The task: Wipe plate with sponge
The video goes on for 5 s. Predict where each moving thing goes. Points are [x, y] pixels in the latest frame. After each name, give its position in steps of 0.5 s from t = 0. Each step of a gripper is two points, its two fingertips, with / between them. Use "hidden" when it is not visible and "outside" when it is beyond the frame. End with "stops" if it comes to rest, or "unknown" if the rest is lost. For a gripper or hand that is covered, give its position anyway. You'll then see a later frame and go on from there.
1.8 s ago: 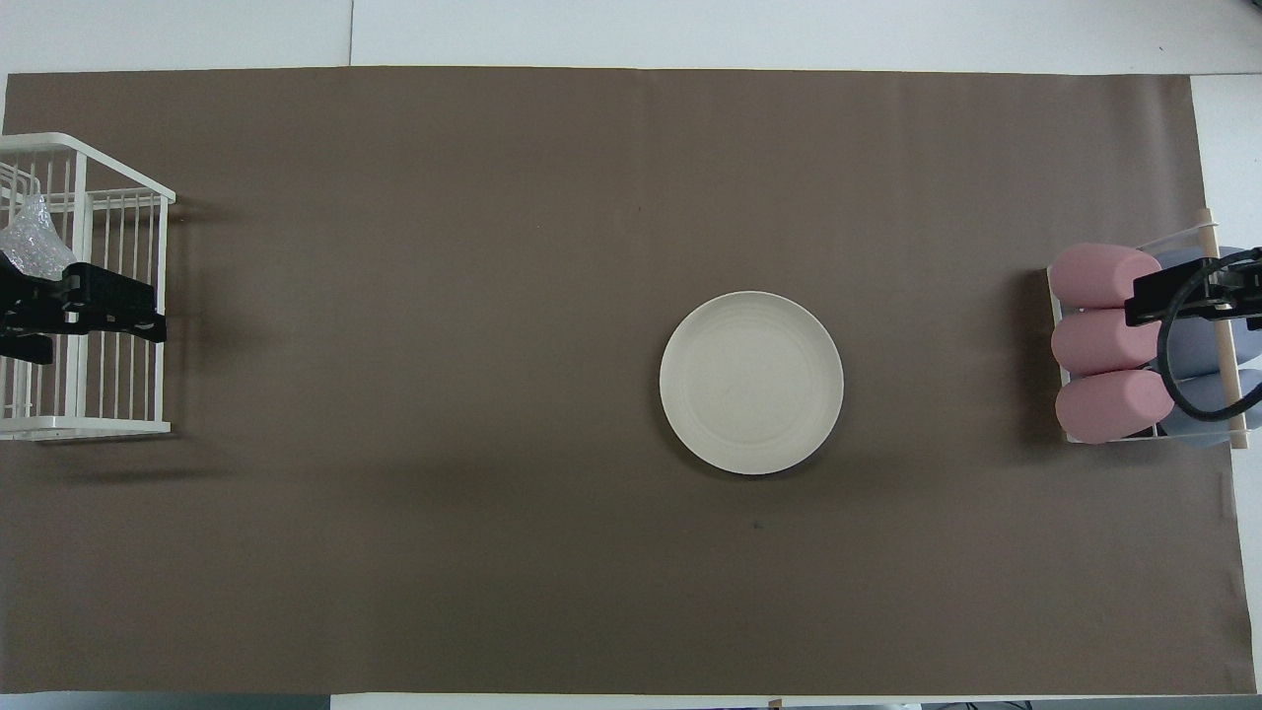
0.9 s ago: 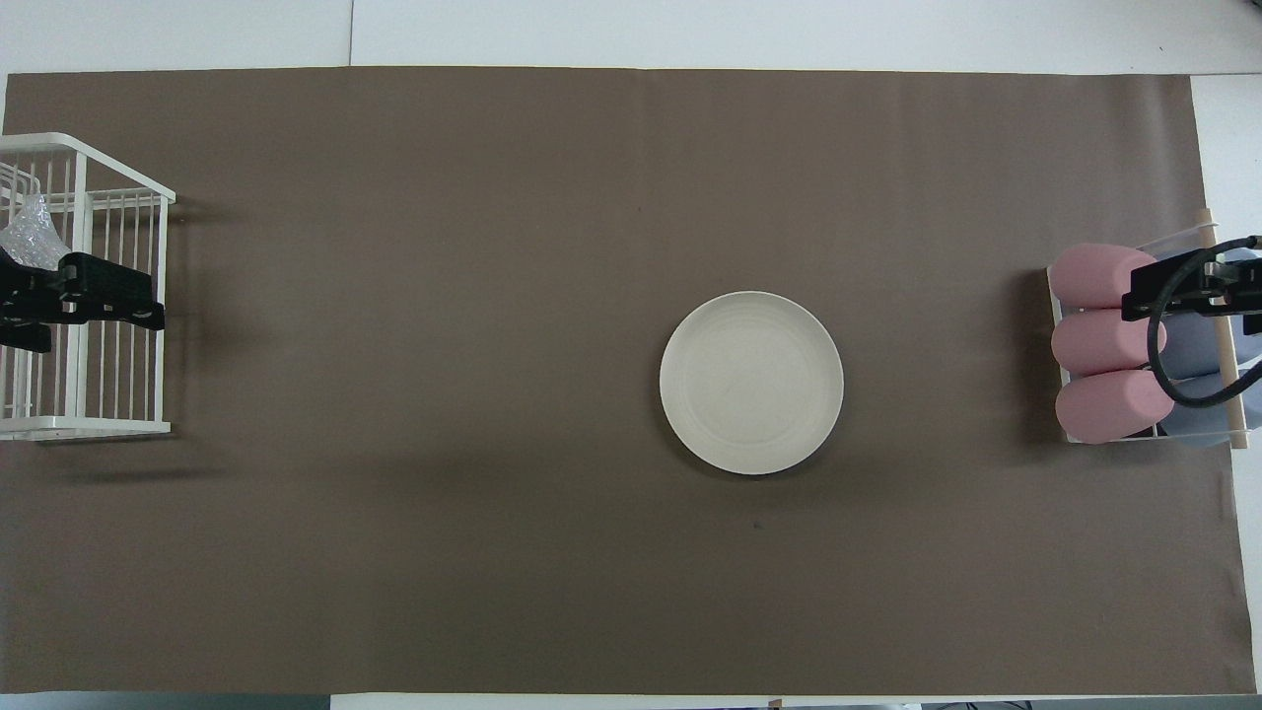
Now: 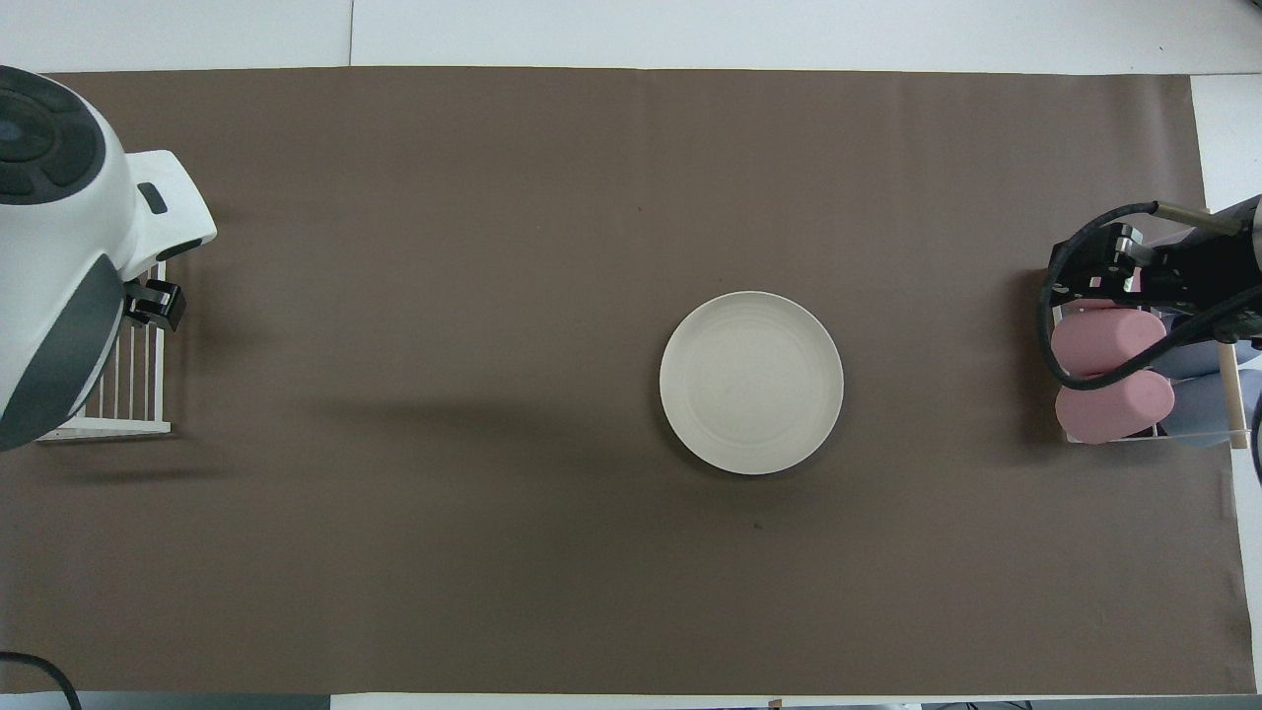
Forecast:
robot's left gripper: [129, 315]/[4, 282] [81, 277]/outside [86, 254]/outside [89, 241]/outside [122, 237]/[22, 221] [106, 268]/[3, 251] [104, 281]/[9, 266] [74, 274]/[12, 264] [48, 260]/[37, 259] [38, 244]/[34, 243] [60, 242]/[55, 241]
robot's right gripper: [1180, 328]/[1062, 293] [1090, 343]/[980, 286] [989, 369]/[904, 286] [899, 400]/[831, 305] [868, 419]/[804, 322] [844, 424]/[785, 326] [839, 438]/[778, 341] [833, 433]/[776, 333] [828, 429]/[774, 328] [792, 422]/[755, 312] [725, 434]/[701, 323]

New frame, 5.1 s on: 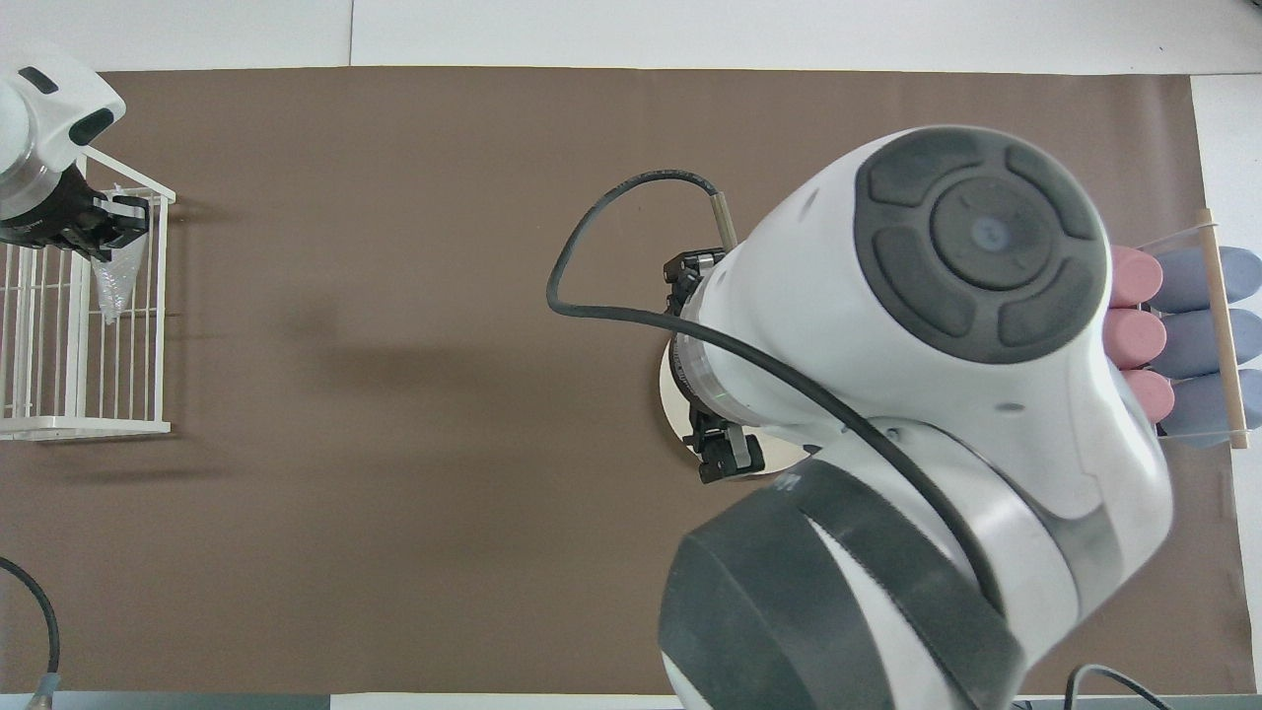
silver mesh sponge: [116, 268] [271, 274] [374, 303] [432, 347] [467, 381] [482, 396] [485, 401] [485, 403] [485, 405] [485, 406] [517, 395]
robot's left gripper: [79, 245]/[74, 245] [224, 265]/[221, 266] [318, 276]/[316, 278] [387, 335]/[387, 336] [431, 359]/[431, 360] [455, 374]/[455, 375] [454, 373]/[454, 374] [454, 373]/[454, 374] [453, 376]/[453, 377] [453, 378]/[452, 379] [447, 378]/[445, 386]
robot's right gripper: [708, 433]/[685, 322] [614, 411]/[597, 309] [572, 430]/[551, 332] [533, 393]/[515, 299] [521, 419]/[496, 329] [523, 416]/[499, 330] [524, 410]/[503, 338] [536, 424]/[511, 351] [544, 424]/[519, 359] [528, 391]/[524, 379] [544, 380]/[541, 372]

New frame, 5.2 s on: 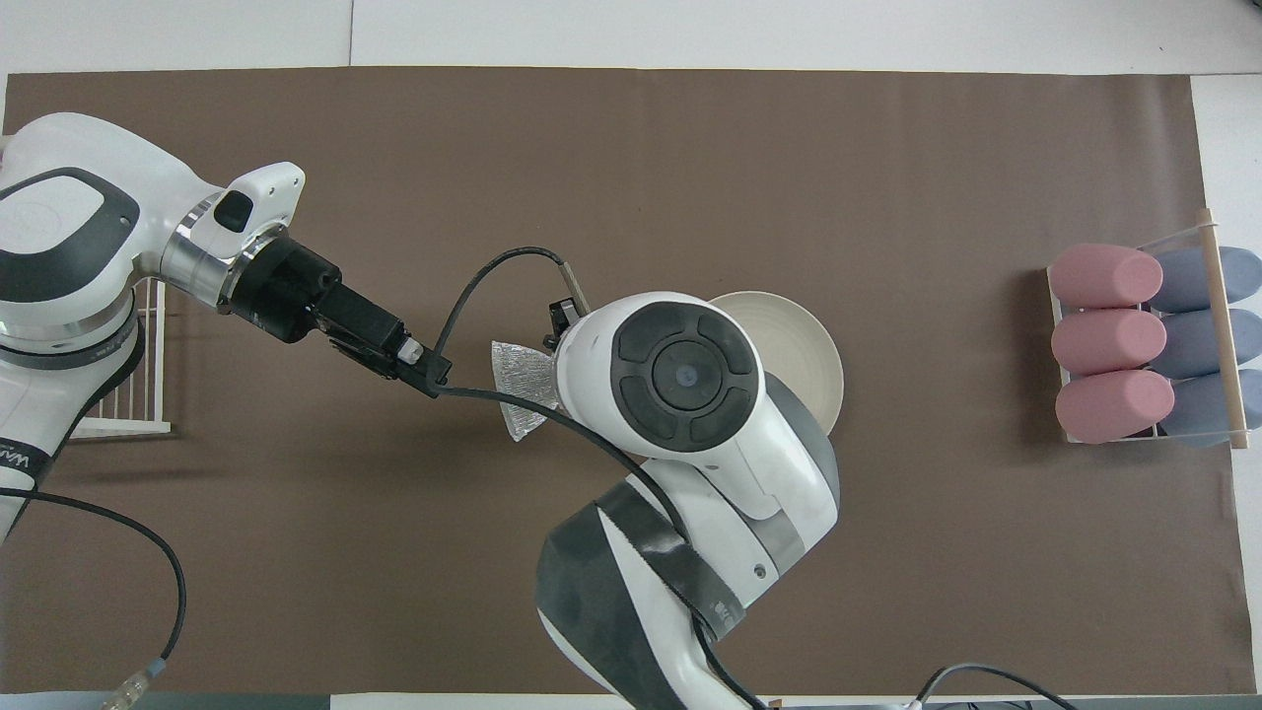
silver mesh sponge: [536, 389] [654, 396] [685, 425] [742, 405] [773, 395] [703, 413] [754, 391] [754, 390] [701, 412] [660, 389] [587, 371]
robot's left gripper: [440, 373]/[438, 385] [430, 366]/[418, 378] [413, 345]/[386, 353] [374, 332]/[328, 334] [320, 315]/[259, 310] [299, 278]/[233, 296] [300, 277]/[235, 296] [300, 276]/[235, 295] [302, 275]/[237, 294] [302, 274]/[237, 293] [350, 271]/[310, 302]
robot's right gripper: [575, 373]/[573, 366] [703, 366]/[700, 360] [716, 405]/[713, 399] [758, 389]/[754, 385] [799, 370]/[795, 366] [710, 395]/[706, 391] [769, 362]/[765, 358] [794, 355]/[790, 351] [715, 395]/[711, 390] [701, 379]/[699, 373] [601, 367]/[599, 360]

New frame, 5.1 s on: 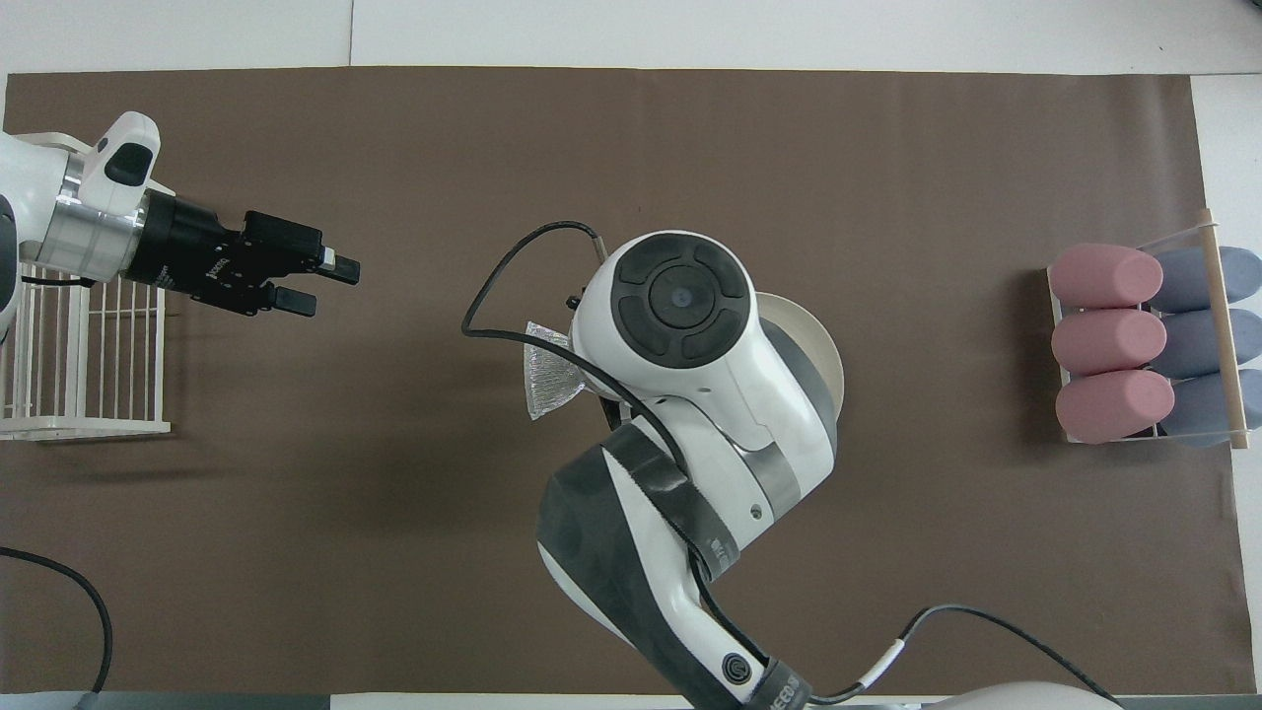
silver mesh sponge: [562, 369] [523, 384] [516, 381] [517, 381] [519, 380] [518, 374] [502, 364] [461, 368] [438, 385] hidden [146, 321]
robot's left gripper: [355, 283]/[327, 316] [392, 344]/[388, 358] [484, 372]/[471, 379] [517, 379]/[508, 382] [516, 380]/[515, 380] [511, 376]/[510, 377] [483, 375]/[480, 375] [452, 375]/[447, 376] [417, 386]/[411, 386] [299, 400]/[292, 399] [181, 363]/[175, 362]
robot's right gripper: [577, 375]/[575, 368] [566, 383]/[565, 376] [563, 374]/[562, 366] [565, 369]/[564, 362] [566, 366]/[565, 358] [606, 383]/[583, 317] [773, 381]/[692, 327] [1004, 356]/[896, 335] [1108, 350]/[999, 344] [1119, 334]/[1018, 336] [1133, 343]/[1031, 343]

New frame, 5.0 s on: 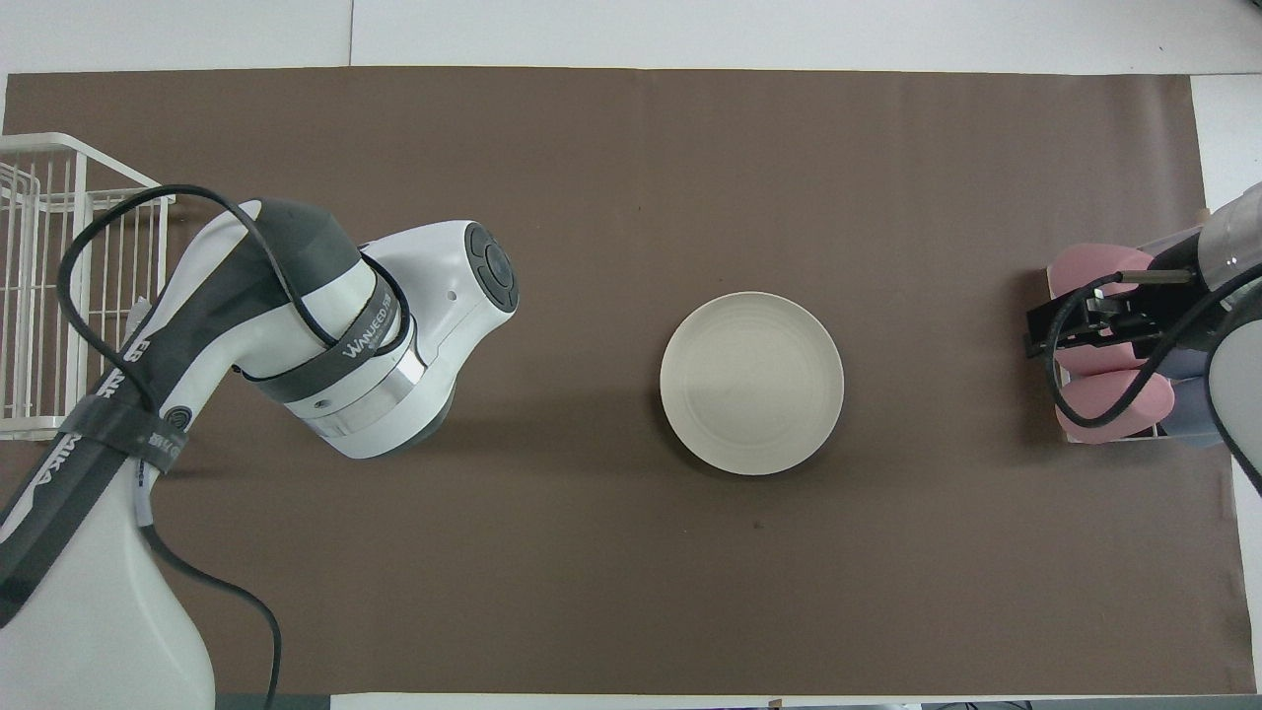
silver mesh sponge: [146, 321] [34, 252] hidden hidden hidden [54, 268] [55, 272] hidden [49, 268] stops
robot's left gripper: [180, 363]/[174, 361] [72, 289]/[66, 287] [42, 259]/[35, 257] [40, 270]/[34, 268] [54, 274]/[47, 273] [91, 280]/[11, 258] [125, 264]/[18, 251] [163, 256]/[49, 264] [112, 268]/outside [150, 295]/[40, 316] [198, 309]/[93, 326]
robot's right gripper: [1133, 343]/[1031, 344] [1150, 340]/[1047, 343] [1195, 343]/[1091, 342] [1221, 319]/[1116, 317] [1219, 316]/[1113, 315] [1212, 315]/[1107, 315] stops

